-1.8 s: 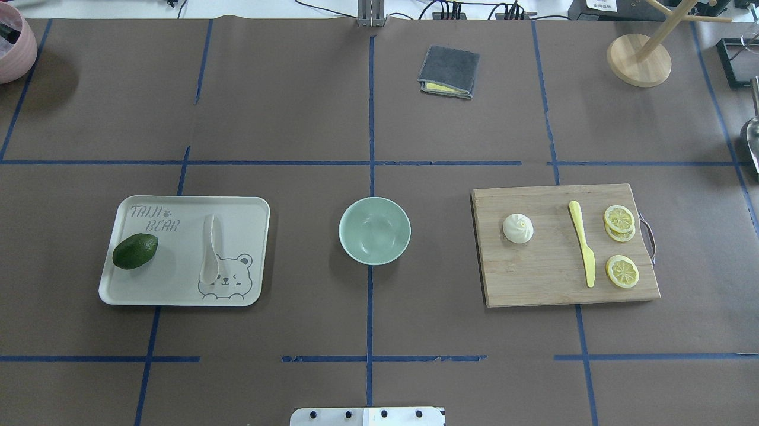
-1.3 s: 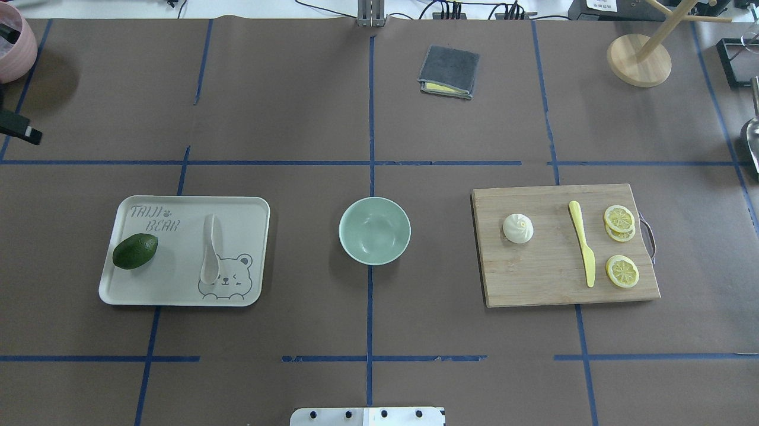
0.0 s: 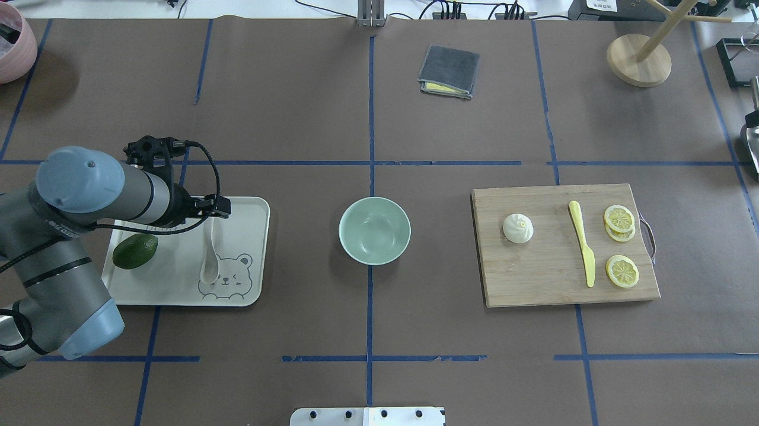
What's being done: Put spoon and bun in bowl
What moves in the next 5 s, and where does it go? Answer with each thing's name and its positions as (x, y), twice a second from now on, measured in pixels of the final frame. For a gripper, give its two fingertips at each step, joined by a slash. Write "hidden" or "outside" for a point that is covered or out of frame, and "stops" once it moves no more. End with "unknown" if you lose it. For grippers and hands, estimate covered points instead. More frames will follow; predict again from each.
white ceramic spoon: (210, 251) (210, 251) (210, 251) (209, 252) (212, 239) (218, 218) (248, 208) (256, 207) (263, 206) (266, 206) (284, 202)
robot's left gripper: (185, 218)/(226, 213) (194, 232)/(230, 229) (199, 237)/(225, 235) (208, 237)/(216, 236) (202, 229)/(211, 228) (213, 194)/(222, 193) (241, 183)/(249, 180) (252, 181)/(260, 178) (254, 181)/(262, 178) (255, 181)/(263, 178) (272, 178)/(280, 174)
robot's right gripper: (749, 123)/outside (739, 126)/outside (730, 128)/outside (726, 130)/outside (705, 138)/(751, 144) (626, 160)/(670, 167) (551, 186)/(594, 193) (504, 220)/(547, 224) (502, 228)/(544, 231) (503, 224)/(539, 227) (508, 220)/(519, 221)

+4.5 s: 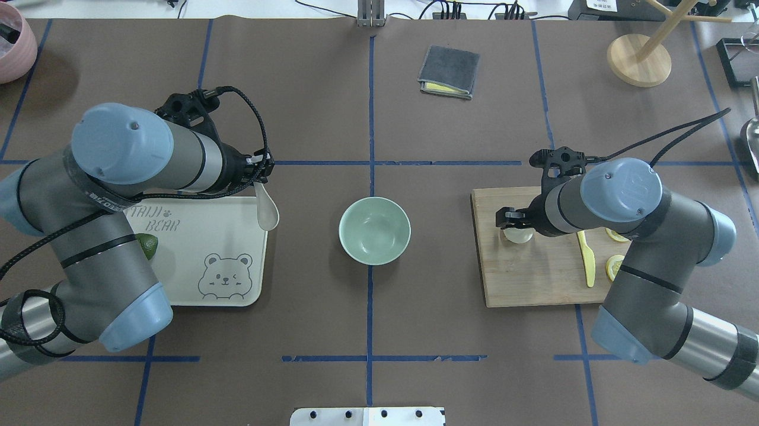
white ceramic spoon: (266, 206) (287, 203) (335, 212) (361, 223) (370, 228) (369, 226) stops
white bun: (517, 228) (514, 225) (515, 213) (514, 205) (512, 202) (486, 196) (440, 203) (390, 217) (384, 232) stops
robot's left gripper: (256, 181)/(264, 178) (275, 178)/(282, 174) (320, 191)/(328, 186) (348, 205)/(355, 200) (346, 207)/(362, 196) (313, 199)/(353, 177) (234, 163)/(281, 151) (143, 132)/(194, 130) (73, 101)/(128, 106) outside/(54, 89) outside
robot's right gripper: (503, 224)/(537, 226) (509, 219)/(518, 220) (511, 206)/(518, 206) (512, 196)/(516, 196) (510, 194)/(514, 195) (489, 185)/(493, 185) (437, 194)/(442, 195) (387, 208)/(391, 208) (367, 219)/(392, 223) (355, 216)/(400, 225) (387, 197)/(434, 205)

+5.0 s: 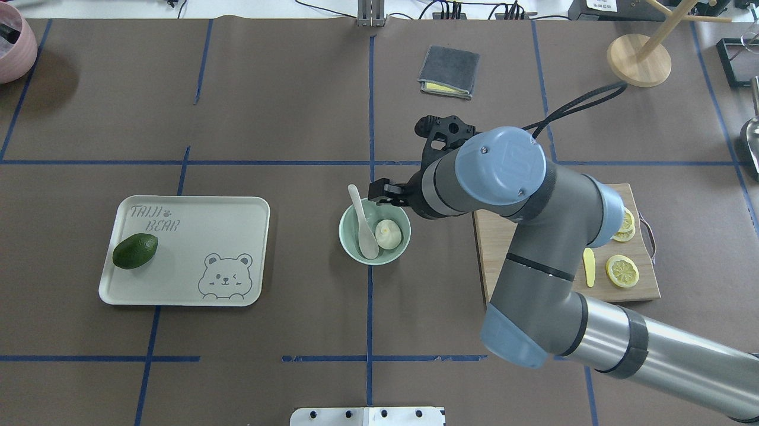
robot's right gripper: (382, 199)/(429, 208) (467, 172)/(516, 172) (573, 143)/(620, 141) (690, 140)/(733, 136) outside outside outside outside outside stops

